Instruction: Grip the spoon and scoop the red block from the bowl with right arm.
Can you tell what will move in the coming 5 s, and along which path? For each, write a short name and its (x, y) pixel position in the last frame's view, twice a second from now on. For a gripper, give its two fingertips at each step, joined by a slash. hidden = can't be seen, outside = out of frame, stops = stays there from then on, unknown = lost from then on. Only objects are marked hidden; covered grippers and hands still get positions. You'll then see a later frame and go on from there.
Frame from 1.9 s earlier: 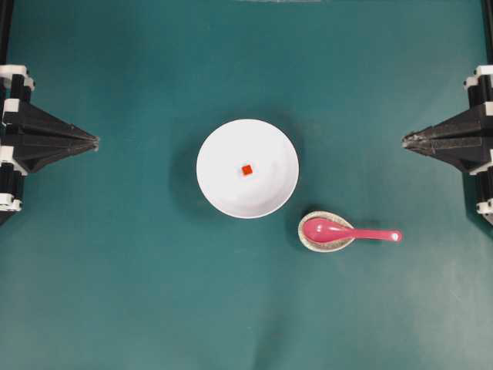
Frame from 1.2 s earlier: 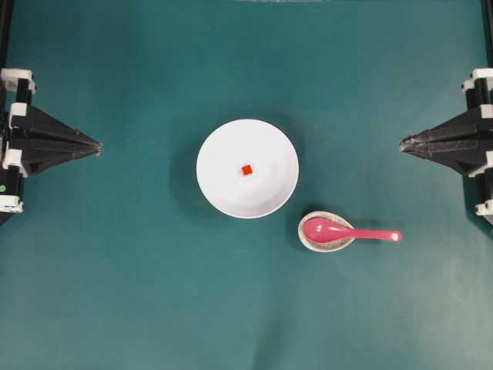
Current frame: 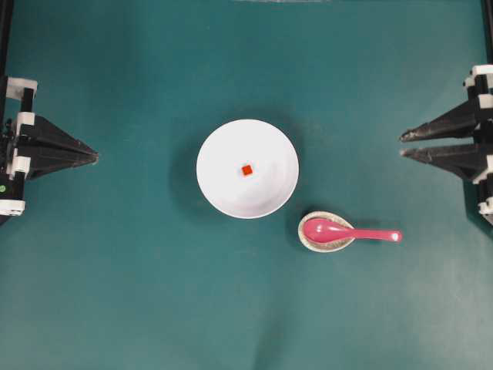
right gripper: (400, 139)/(401, 153) (393, 138)/(394, 160) (386, 137)/(388, 167) (381, 154)/(382, 184) (376, 175)/(376, 203) (371, 196)/(370, 222) (369, 207)/(368, 233) (368, 216)/(368, 242) (366, 221)/(366, 246) (366, 224)/(366, 247) (363, 225)/(364, 248)

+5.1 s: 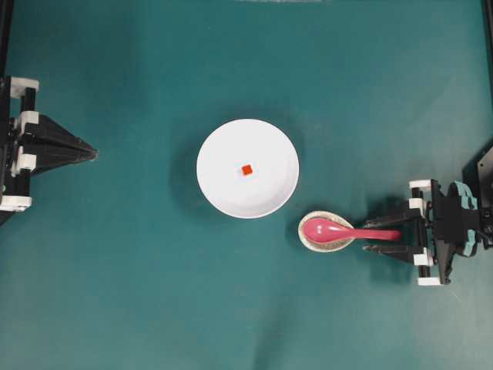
pink spoon: (344, 232) (344, 232) (344, 234) (345, 234) (342, 222) (340, 192) (338, 157) (327, 141) (304, 152) (291, 154) (288, 152)
right gripper: (362, 225)/(363, 248) (362, 224)/(362, 244) (362, 227)/(361, 241) (364, 227)/(363, 241) (363, 214)/(363, 228) (362, 183)/(361, 198) (363, 145)/(361, 161) (352, 128)/(351, 144) (330, 135)/(330, 150) (316, 136)/(316, 150) (309, 135)/(309, 147)

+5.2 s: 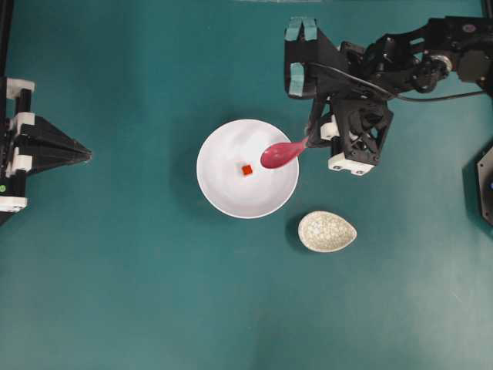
pink spoon: (287, 151) (285, 158) (284, 164) (277, 164) (267, 165) (257, 166) (247, 164) (241, 164) (238, 165) (241, 167) (247, 165)
small red block: (246, 170) (246, 170) (246, 170) (246, 170) (239, 170) (229, 171) (219, 169) (213, 168) (213, 168) (217, 170) (222, 167)
right gripper: (306, 134)/(306, 146) (301, 142)/(302, 152) (297, 150)/(298, 160) (289, 151)/(290, 160) (279, 152)/(280, 161) (268, 152)/(270, 162) (259, 152)/(261, 162) (253, 152)/(254, 162) (250, 153)/(252, 163) (256, 155)/(257, 166) (263, 155)/(264, 166)

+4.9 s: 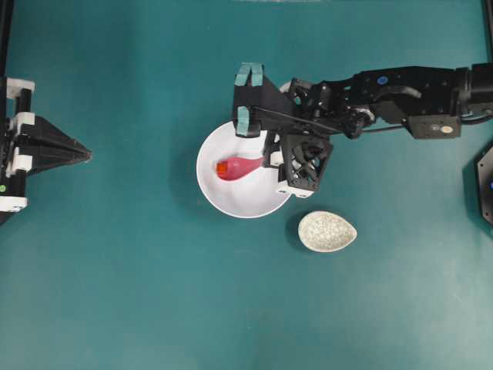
pink spoon: (246, 165) (251, 165) (255, 164) (262, 165) (268, 167) (272, 165) (273, 162) (275, 159) (272, 160) (271, 158) (271, 154)
small red block: (222, 167) (225, 166) (229, 166) (234, 166) (238, 166) (241, 164) (241, 161) (242, 158) (238, 159) (237, 157) (237, 153)
right gripper: (263, 155)/(263, 166) (268, 153)/(268, 165) (273, 152)/(272, 165) (281, 154)/(279, 168) (288, 157)/(286, 171) (292, 156)/(290, 171) (294, 154)/(292, 168) (296, 151)/(295, 165) (293, 151)/(293, 165) (292, 149)/(292, 163) (293, 144)/(291, 160)

